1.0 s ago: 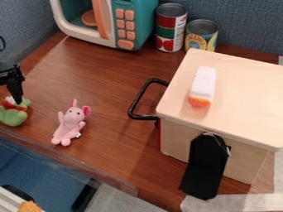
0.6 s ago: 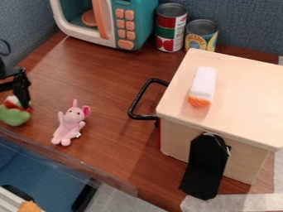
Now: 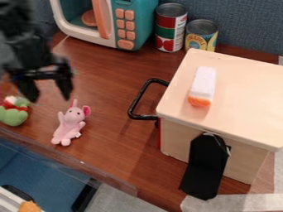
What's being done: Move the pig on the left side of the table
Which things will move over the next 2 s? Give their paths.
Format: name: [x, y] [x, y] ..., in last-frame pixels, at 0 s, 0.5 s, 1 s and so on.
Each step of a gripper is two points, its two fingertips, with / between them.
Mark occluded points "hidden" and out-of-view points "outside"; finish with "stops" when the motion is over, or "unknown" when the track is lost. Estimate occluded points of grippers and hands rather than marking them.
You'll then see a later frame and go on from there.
pink plush pig: [71, 123] [68, 120] [55, 104] [42, 88] [28, 72]
black robot gripper: [34, 102]/[67, 100] [55, 120]/[85, 120] [43, 105]/[69, 103] [32, 89]/[53, 87] [20, 73]/[37, 70]

